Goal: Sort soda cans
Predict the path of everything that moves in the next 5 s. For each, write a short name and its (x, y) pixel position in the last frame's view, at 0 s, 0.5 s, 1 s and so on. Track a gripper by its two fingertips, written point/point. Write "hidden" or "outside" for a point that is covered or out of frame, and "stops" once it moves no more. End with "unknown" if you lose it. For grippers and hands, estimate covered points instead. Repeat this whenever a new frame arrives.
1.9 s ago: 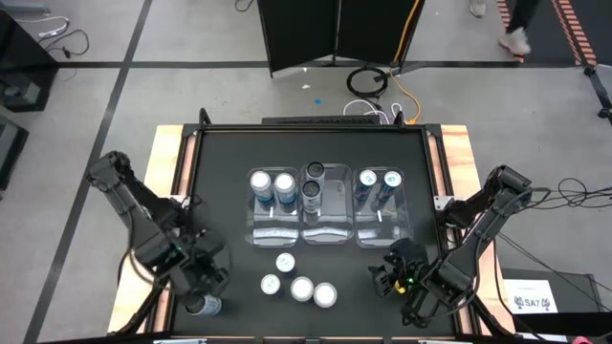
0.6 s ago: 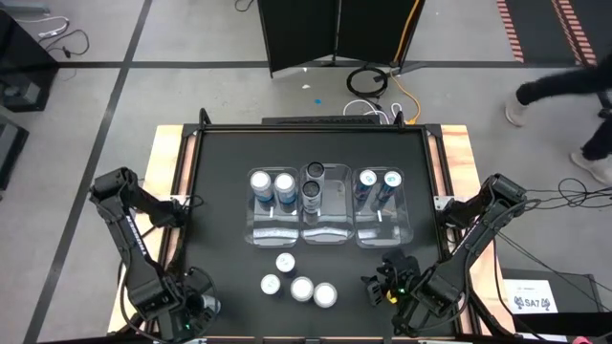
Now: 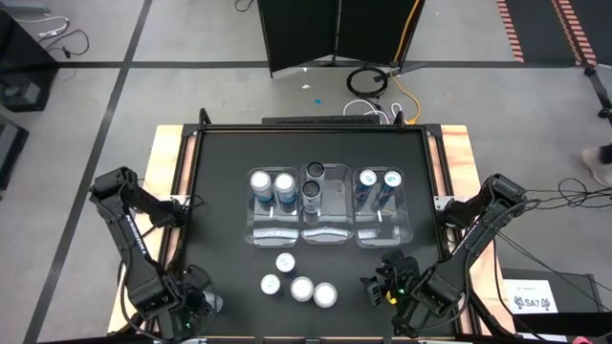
silver can with black top: (206, 303) (220, 273) (254, 226) hidden hidden hidden hidden (327, 201) stops
robot's left gripper: (194, 300)/(207, 312) (204, 271)/(216, 284) (239, 220)/(243, 233) (297, 176)/(299, 193) (315, 194)/(314, 211) (325, 196)/(326, 213) (327, 187)/(329, 204) (333, 185)/(334, 202) stops
robot's right gripper: (361, 278)/(375, 269) (360, 279)/(374, 271) (357, 273)/(372, 269) (354, 267)/(369, 267) (350, 270)/(364, 270) stops

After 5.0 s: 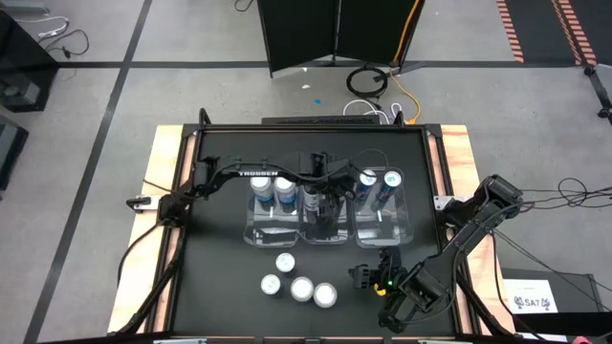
silver can with black top: (328, 197) (330, 192) (331, 189) (332, 183) stops
robot's left gripper: (335, 181)/(336, 198) (332, 177)/(334, 194) (333, 173)/(336, 193) (334, 165)/(338, 185) (325, 155)/(329, 176) (314, 154)/(319, 179) (292, 202)/(295, 229) (275, 250)/(278, 278) (242, 252)/(237, 277) (229, 236)/(222, 261) (229, 236)/(222, 260)
robot's right gripper: (350, 269)/(364, 270) (349, 270)/(363, 271) (349, 270)/(363, 271) (349, 271)/(363, 271) (349, 271)/(363, 271) (347, 270)/(362, 267) (345, 272)/(359, 266) (345, 274)/(357, 265) (323, 287)/(336, 278) (324, 305)/(338, 295) (324, 305)/(336, 293)

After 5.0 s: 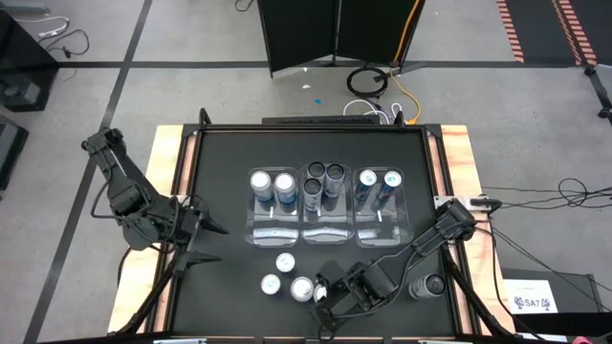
white and blue can: (325, 294) (325, 294) (325, 294) (324, 298) hidden hidden hidden (292, 230) (279, 206) (284, 209) hidden
robot's right gripper: (324, 305)/(336, 293) (331, 297)/(349, 277) (327, 317)/(345, 292) (320, 310)/(336, 285) (317, 309)/(332, 284) (318, 307)/(332, 285) (335, 297)/(346, 280) (293, 239)/(305, 222) (276, 210)/(289, 198) stops

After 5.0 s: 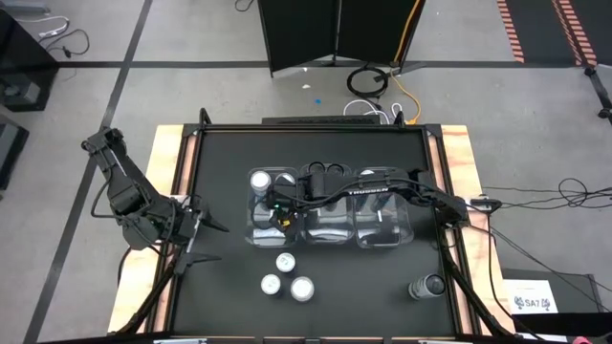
robot's left gripper: (230, 234)/(222, 260) (230, 235)/(221, 261) (230, 235)/(221, 261) (230, 235)/(221, 261) (230, 235)/(222, 261) (230, 236)/(221, 262) (230, 236)/(221, 262) (230, 236)/(221, 262) (230, 235)/(222, 261) (237, 217)/(234, 241) (256, 218)/(257, 241)
robot's right gripper: (280, 211)/(292, 197) (280, 212)/(292, 196) (275, 212)/(286, 195) (278, 215)/(284, 196) (282, 216)/(285, 197) (284, 214)/(288, 195) (285, 214)/(290, 194) (285, 213)/(290, 190) (290, 202)/(307, 183) (332, 258)/(358, 246) (369, 296)/(395, 288)

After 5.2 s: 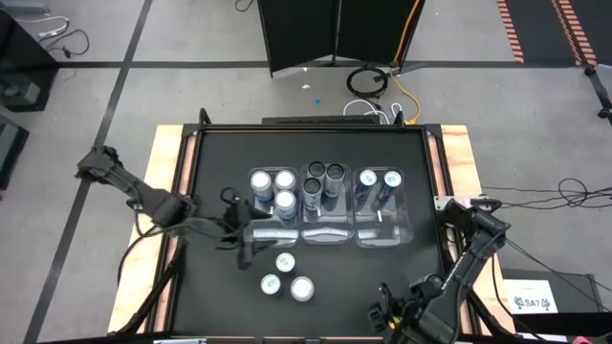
white and blue can: (302, 289) (302, 289) (302, 289) (302, 289) (302, 289) (302, 289) hidden hidden hidden hidden (312, 272)
robot's left gripper: (272, 217)/(276, 241) (307, 217)/(315, 241) (314, 241)/(317, 267) (319, 259)/(319, 285) (334, 247)/(337, 274) (333, 243)/(339, 271) (333, 266)/(332, 295) (320, 287)/(311, 313) (309, 280)/(301, 306) (312, 282)/(305, 303) (334, 264)/(330, 288)
robot's right gripper: (377, 303)/(403, 292) (375, 302)/(395, 283) (386, 290)/(407, 272) (385, 290)/(405, 271) (382, 295)/(402, 276) stops

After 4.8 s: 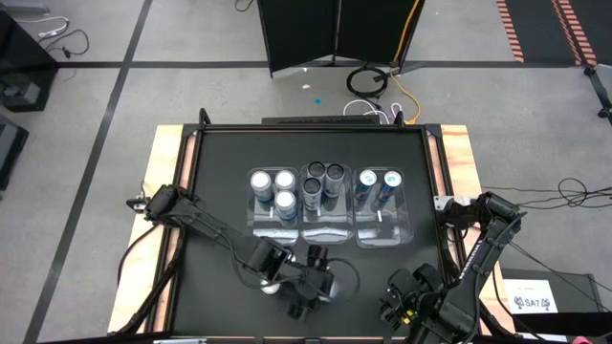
white and blue can: (324, 286) (295, 251) (265, 216) (262, 209) (266, 208) (267, 209) (267, 210) (266, 210) (263, 207) stops
robot's left gripper: (331, 280)/(325, 303) (302, 230)/(301, 253) (264, 201)/(269, 220) (262, 193)/(267, 210) (266, 195)/(271, 212) (266, 193)/(272, 210) (262, 196)/(271, 214) (258, 200)/(265, 215) (245, 216)/(249, 232) (236, 222)/(239, 239) (235, 222)/(238, 239)
robot's right gripper: (381, 297)/(401, 278) (381, 297)/(401, 278) (380, 296)/(401, 280) (375, 296)/(398, 285) (369, 290)/(392, 281) (367, 288)/(390, 278) (366, 290)/(389, 278) (352, 275)/(374, 261) (294, 265)/(303, 236) (281, 265)/(282, 236) (284, 273)/(285, 245)

